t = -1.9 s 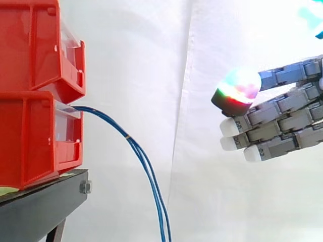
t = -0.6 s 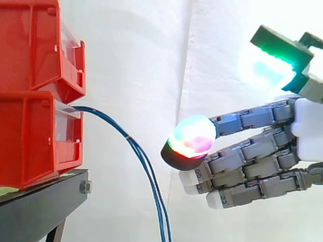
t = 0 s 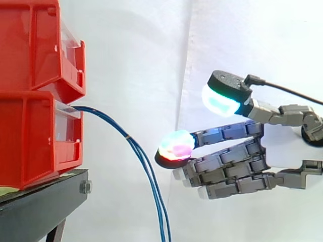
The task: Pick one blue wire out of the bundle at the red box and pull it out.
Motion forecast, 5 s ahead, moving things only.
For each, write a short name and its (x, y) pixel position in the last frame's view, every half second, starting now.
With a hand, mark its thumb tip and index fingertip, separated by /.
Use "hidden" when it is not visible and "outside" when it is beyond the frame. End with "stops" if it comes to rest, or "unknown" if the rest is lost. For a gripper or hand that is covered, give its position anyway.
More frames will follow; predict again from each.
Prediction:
single blue wire: (141, 151) (141, 151) (142, 151) (146, 148) (141, 150) (140, 151) (143, 150) (151, 146) (153, 144) (153, 144) (151, 147)
bundle of blue wires: (139, 152) (139, 152) (140, 152) (144, 149) (139, 151) (138, 152) (142, 151) (149, 146) (152, 145) (152, 145) (150, 147)
five-fingered robot hand: (210, 101)/(171, 146) (178, 120)/(136, 162) (169, 122)/(130, 164) (168, 118)/(132, 159) (159, 127)/(126, 162) (150, 130)/(116, 165) (148, 129)/(119, 161) (139, 123)/(119, 147) (137, 114)/(119, 139) (136, 114)/(119, 137) (137, 123)/(122, 143)

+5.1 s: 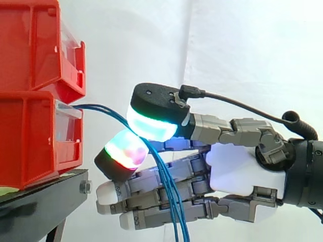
single blue wire: (151, 147) (158, 143) (178, 134) (185, 130) (187, 129) (188, 128) (189, 126) (186, 129) stops
bundle of blue wires: (150, 148) (157, 144) (177, 134) (184, 131) (186, 130) (187, 129) (188, 127) (185, 130) (181, 131) stops
five-fingered robot hand: (137, 125)/(123, 145) (147, 126)/(135, 147) (160, 112)/(150, 133) (162, 107)/(156, 128) (162, 105)/(157, 127) (163, 102)/(158, 126) (161, 93)/(159, 124) (161, 100)/(154, 125) (161, 102)/(149, 125) (161, 106)/(150, 124) (161, 106)/(152, 123)

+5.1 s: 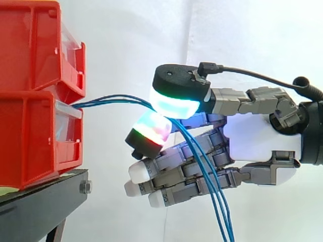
single blue wire: (184, 130) (182, 131) (189, 128) (190, 125) (194, 123) (194, 124) (199, 123) (198, 121) (195, 122) (193, 124) (192, 126)
bundle of blue wires: (181, 131) (180, 132) (148, 143) (144, 146) stops
five-fingered robot hand: (161, 106)/(152, 123) (160, 106)/(151, 124) (166, 109)/(154, 121) (162, 103)/(157, 117) (160, 95)/(157, 115) (159, 85)/(155, 114) (158, 92)/(157, 114) (158, 91)/(157, 114) (159, 90)/(156, 113) (159, 92)/(156, 113) (159, 94)/(157, 114)

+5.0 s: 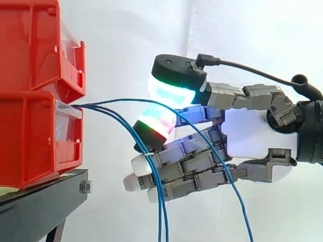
single blue wire: (192, 126) (201, 116) (208, 110) (208, 109) (207, 108) (204, 111) (198, 114) (190, 115) (186, 115) stops
five-fingered robot hand: (159, 94)/(157, 114) (165, 85)/(161, 107) (167, 79)/(163, 100) (167, 76)/(163, 99) (167, 74)/(163, 99) (170, 69)/(160, 101) (171, 70)/(156, 102) (168, 81)/(157, 102) (167, 84)/(157, 102) stops

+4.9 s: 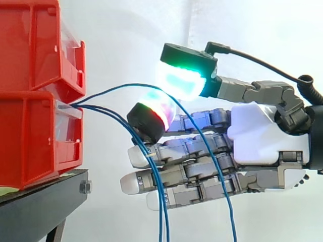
single blue wire: (187, 113) (185, 113) (186, 113) (184, 115) (184, 120) (183, 121) (182, 121) (181, 122) (183, 120) (184, 118) (184, 116)
bundle of blue wires: (143, 147) (143, 147) (143, 147) (145, 146) (135, 150) (134, 151) (133, 151) (132, 151) (133, 151) stops
five-fingered robot hand: (166, 83)/(157, 100) (165, 82)/(156, 100) (165, 82)/(156, 100) (164, 84)/(153, 102) (163, 90)/(151, 107) (163, 91)/(150, 107) (163, 92)/(148, 106) (163, 93)/(146, 106) (168, 78)/(147, 105) (171, 68)/(148, 104) (167, 78)/(149, 102)

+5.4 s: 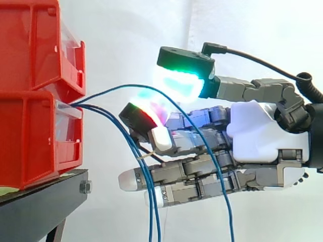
single blue wire: (185, 114) (187, 114) (192, 103) (189, 94) (180, 93) (188, 89) (189, 90) (192, 91) (193, 89) (188, 88) (180, 89)
five-fingered robot hand: (164, 86)/(149, 100) (165, 69)/(150, 100) (171, 52)/(149, 89) (168, 58)/(151, 78) (166, 62)/(150, 77) (164, 49)/(150, 77) (170, 38)/(151, 78) (177, 35)/(153, 78) (177, 43)/(153, 77) (174, 53)/(152, 76) (171, 61)/(152, 76)

